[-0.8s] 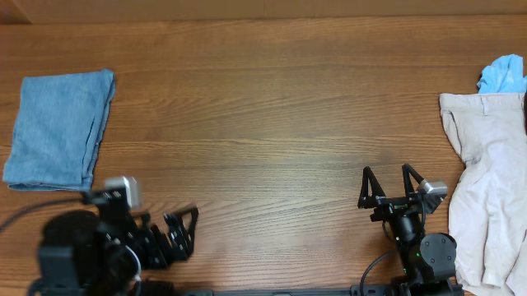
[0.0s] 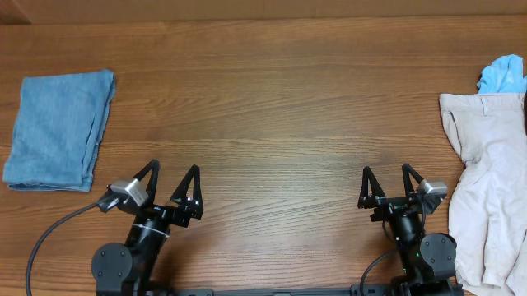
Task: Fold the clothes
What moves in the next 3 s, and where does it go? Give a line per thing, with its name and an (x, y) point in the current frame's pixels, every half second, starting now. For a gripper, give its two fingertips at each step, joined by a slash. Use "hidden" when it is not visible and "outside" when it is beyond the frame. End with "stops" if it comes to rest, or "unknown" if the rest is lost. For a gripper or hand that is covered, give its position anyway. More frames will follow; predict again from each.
robot's left gripper: (156, 160)/(194, 164) (146, 167)/(183, 166) (146, 174)/(188, 173) stops

